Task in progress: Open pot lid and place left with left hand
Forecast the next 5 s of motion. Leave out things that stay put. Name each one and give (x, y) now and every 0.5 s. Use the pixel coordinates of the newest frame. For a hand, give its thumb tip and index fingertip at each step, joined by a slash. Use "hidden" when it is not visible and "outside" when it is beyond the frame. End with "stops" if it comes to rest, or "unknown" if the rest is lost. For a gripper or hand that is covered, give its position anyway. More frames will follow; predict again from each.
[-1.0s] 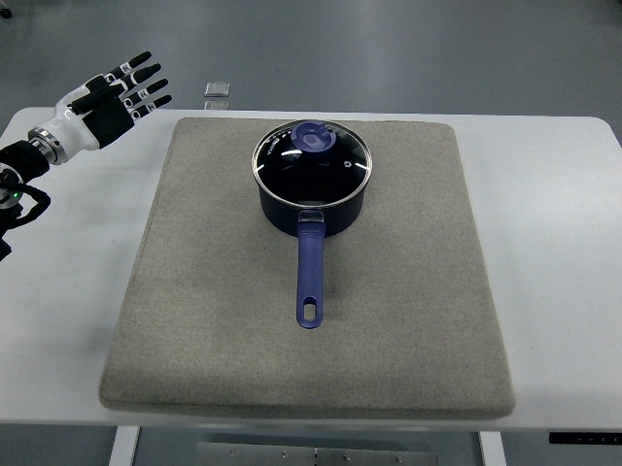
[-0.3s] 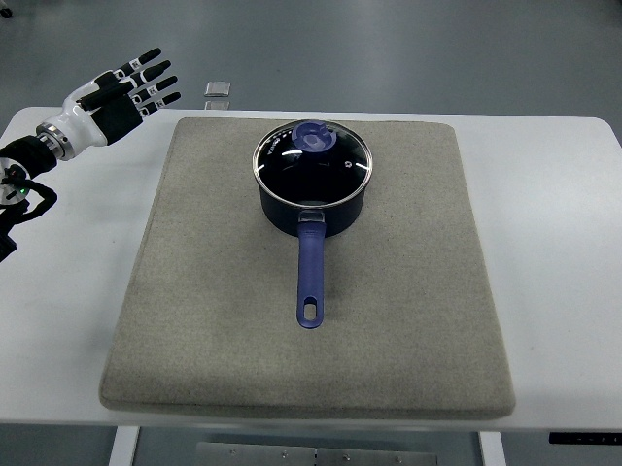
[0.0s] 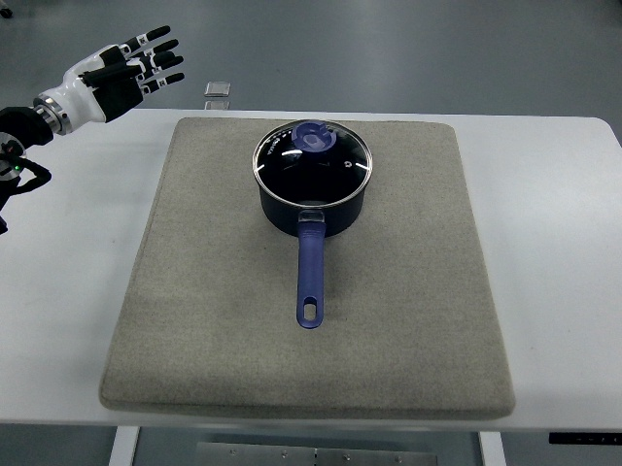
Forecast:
glass lid with blue knob: (312, 163) (312, 163) (312, 163) (312, 163) (312, 163) (310, 164) (308, 164) (308, 156) (243, 113) (204, 126) (190, 159)
white and black robot hand: (142, 69)/(169, 29) (205, 69)/(207, 10) (266, 120)/(305, 48) (288, 159)/(349, 110) (285, 164)/(342, 125) (289, 166)/(336, 133) (290, 161)/(330, 129) (288, 153)/(326, 121) (226, 109)/(255, 78) (190, 122)/(214, 91) (179, 155)/(200, 126)

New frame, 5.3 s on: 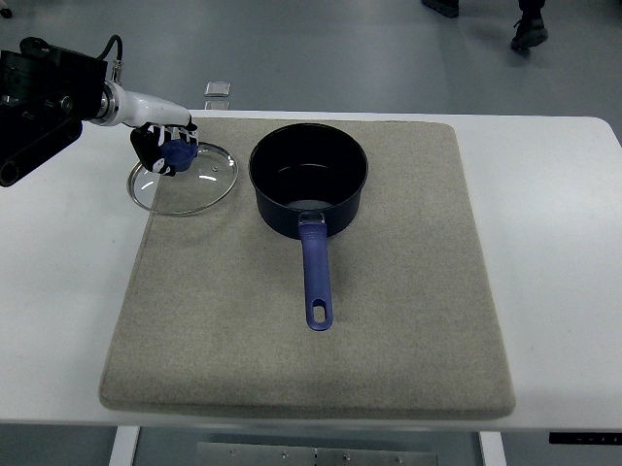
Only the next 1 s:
glass lid with blue knob: (183, 179) (198, 182) (198, 182)
white and black robot hand: (172, 175)/(192, 147) (191, 161)/(226, 105) (205, 101)/(199, 57)

